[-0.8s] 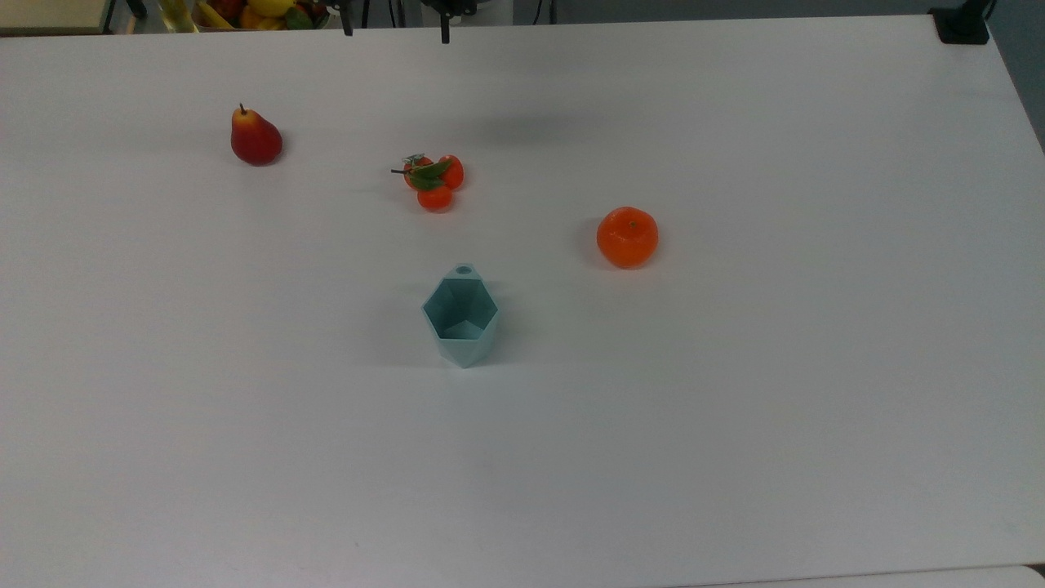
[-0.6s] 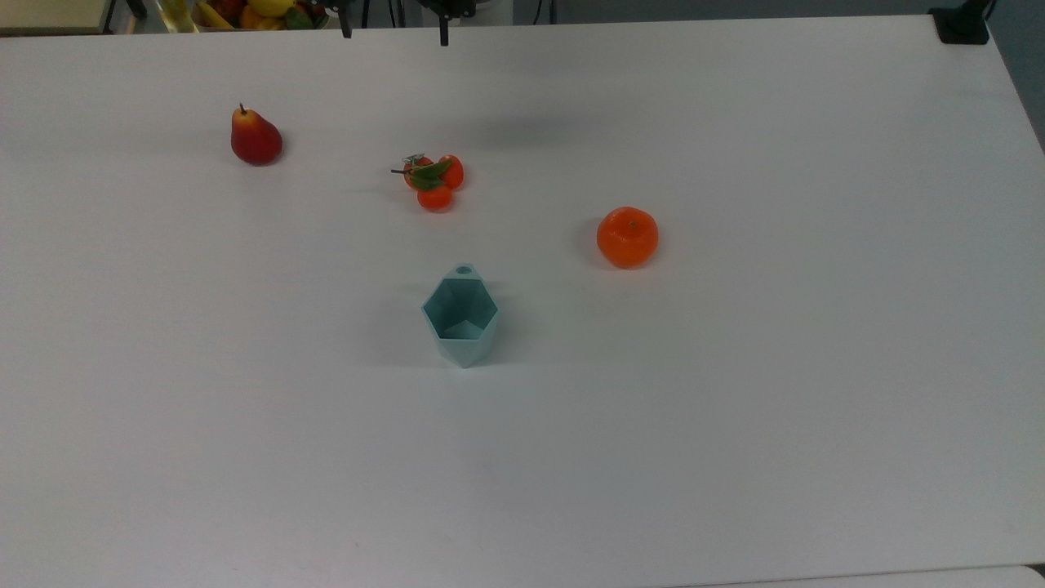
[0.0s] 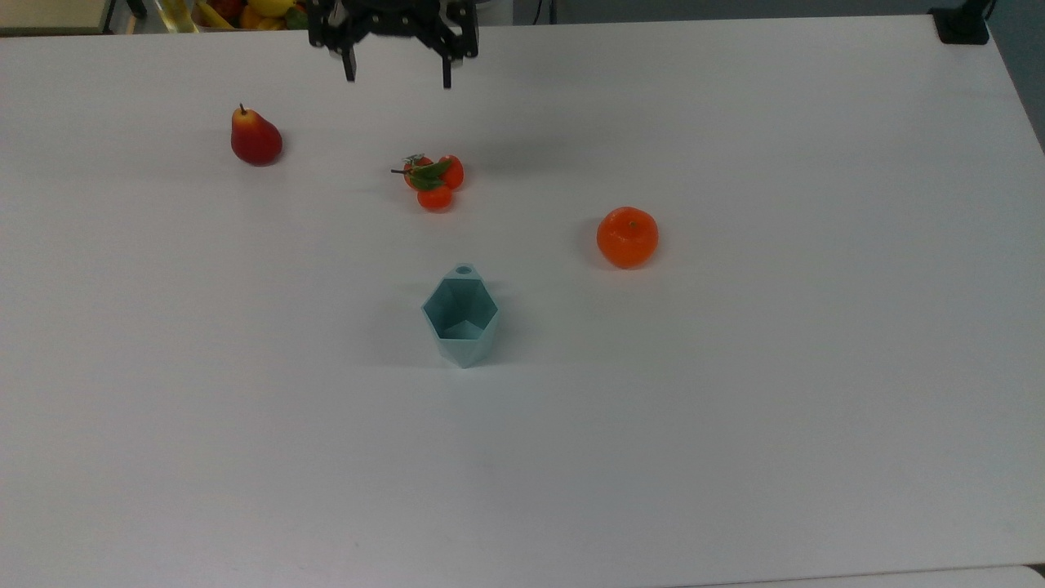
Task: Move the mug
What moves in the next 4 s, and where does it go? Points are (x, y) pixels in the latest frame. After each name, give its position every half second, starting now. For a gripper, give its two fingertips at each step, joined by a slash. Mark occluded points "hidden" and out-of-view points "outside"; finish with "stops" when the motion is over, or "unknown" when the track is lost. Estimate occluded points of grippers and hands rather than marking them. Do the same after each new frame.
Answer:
teal hexagonal mug: (462, 317) (462, 317) (462, 317) (462, 317) (461, 317) (477, 263) (515, 228) stops
gripper: (356, 75)/(442, 81) (393, 172)/(472, 175) (426, 251)/(499, 256) (442, 279)/(487, 283) (454, 285)/(475, 287) (469, 231)/(489, 232) (504, 198)/(524, 200) (470, 166)/(532, 173) (389, 72)/(471, 87)

